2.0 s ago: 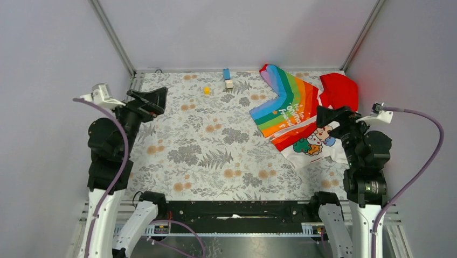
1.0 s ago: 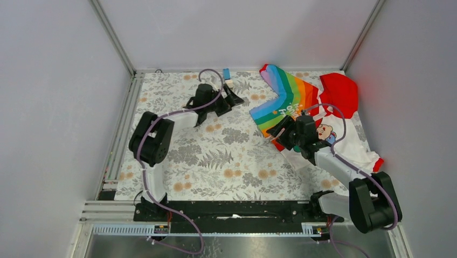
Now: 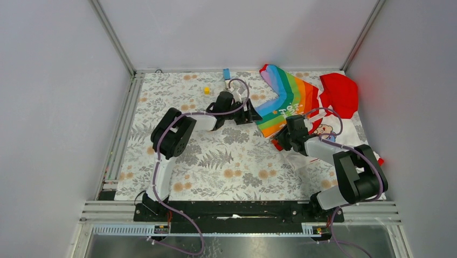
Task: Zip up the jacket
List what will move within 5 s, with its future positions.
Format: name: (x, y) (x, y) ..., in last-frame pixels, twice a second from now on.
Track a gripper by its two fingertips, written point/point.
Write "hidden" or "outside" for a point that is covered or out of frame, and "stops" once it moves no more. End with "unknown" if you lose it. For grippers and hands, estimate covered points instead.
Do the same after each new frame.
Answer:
robot's left gripper: (252, 121)/(261, 119) (255, 122)/(262, 120) (255, 124)/(261, 122) (244, 120)/(253, 118) (241, 119)/(252, 117) stops
robot's right gripper: (273, 137)/(278, 142) (275, 139)/(275, 139) (269, 139)/(278, 142) (266, 138)/(272, 139) (264, 139)/(268, 139) (265, 139)/(267, 139) (267, 139)/(267, 139) (270, 139)/(270, 139) stops

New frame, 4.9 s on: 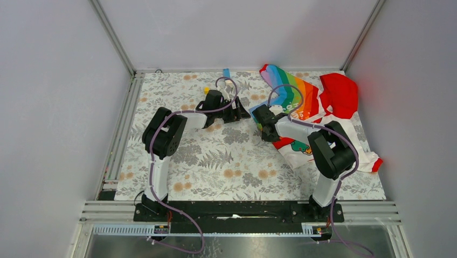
robot's left gripper: (239, 119)/(250, 116) (239, 119)/(250, 116) (239, 119)/(250, 116) (239, 119)/(250, 116) (239, 119)/(250, 116) (239, 119)/(250, 116) (239, 119)/(250, 116) (242, 119)/(252, 116) (249, 126)/(258, 123) (253, 129)/(259, 128) (264, 128)/(270, 129)
robot's right gripper: (271, 140)/(271, 140) (273, 137)/(273, 137) (265, 136)/(274, 136) (266, 139)/(271, 139) (267, 139)/(271, 139) (270, 139)/(270, 139) (275, 137)/(275, 137) (276, 137)/(276, 137) (275, 140)/(280, 140) (278, 135)/(284, 137) (275, 137)/(279, 139)

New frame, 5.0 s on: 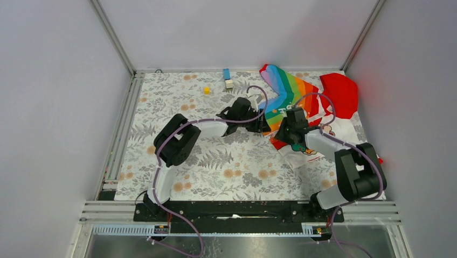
robot's left gripper: (264, 128)/(270, 129) (263, 130)/(268, 130) (267, 133)/(271, 134) (265, 132)/(272, 132) (270, 138)/(274, 138) (268, 140)/(274, 140) (271, 141)/(276, 140) (274, 143)/(275, 143) (275, 146)/(275, 146) (283, 143)/(283, 143) (282, 145)/(283, 145)
robot's right gripper: (275, 137)/(279, 139) (274, 138)/(277, 139) (278, 139)/(278, 139) (279, 141)/(279, 141) (280, 143)/(280, 143) (281, 144)/(281, 144) (281, 145)/(281, 145) (282, 145)/(282, 146) (281, 137)/(291, 147) (283, 136)/(289, 145) (283, 139)/(286, 145)

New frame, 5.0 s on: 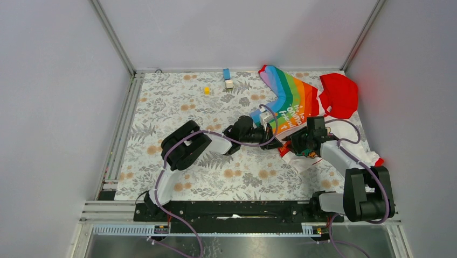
robot's left gripper: (282, 145)/(283, 145) (279, 143)/(284, 148) (265, 139)/(274, 137) (263, 134)/(271, 130) (266, 133)/(270, 131) (273, 131)/(274, 131) (276, 126)/(276, 126) (278, 127)/(279, 127) stops
robot's right gripper: (283, 140)/(285, 145) (287, 141)/(287, 141) (292, 135)/(292, 135) (292, 137)/(292, 137) (291, 138)/(291, 138) (289, 138)/(289, 138) (282, 140)/(282, 140) (278, 141)/(278, 141) (281, 138)/(281, 138) stops

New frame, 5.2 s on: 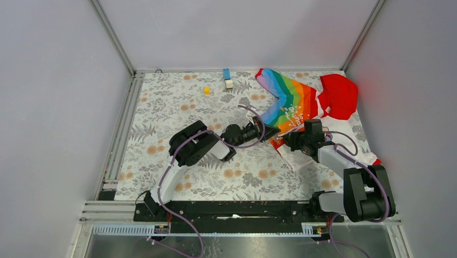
robot's left gripper: (280, 129)/(280, 129) (281, 130)/(281, 130) (271, 138)/(274, 138) (267, 128)/(277, 132) (268, 130)/(276, 138) (269, 133)/(274, 139) (273, 136)/(275, 137) (273, 133)/(274, 133) (279, 134)/(279, 134) (284, 129)/(284, 129) (287, 131)/(287, 131)
robot's right gripper: (281, 137)/(281, 137) (282, 138)/(282, 138) (289, 146)/(289, 146) (292, 146)/(292, 146) (294, 146)/(294, 146) (294, 147)/(294, 147) (291, 146)/(291, 146) (288, 145)/(288, 145) (287, 143)/(287, 143) (288, 141)/(288, 141) (287, 137)/(287, 137)

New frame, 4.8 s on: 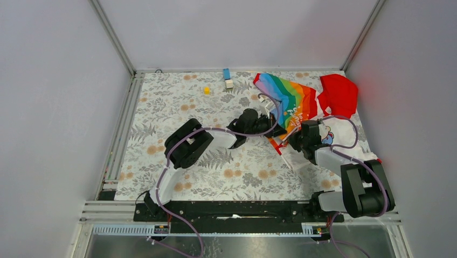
robot's left gripper: (286, 131)/(287, 131) (286, 131)/(287, 131) (285, 132)/(285, 132) (286, 133)/(287, 134) (282, 130)/(284, 131) (276, 127)/(286, 135) (279, 141)/(284, 146) (285, 142)/(285, 142) (281, 140)/(282, 140) (282, 141)/(283, 142) (284, 142)/(284, 143)
robot's right gripper: (287, 138)/(287, 138) (286, 140)/(286, 140) (287, 140)/(287, 140) (287, 143)/(287, 143) (287, 145)/(287, 145) (287, 140)/(287, 140) (285, 139)/(285, 139) (285, 140)/(285, 140) (286, 131)/(296, 142) (284, 131)/(287, 142) (285, 131)/(284, 140)

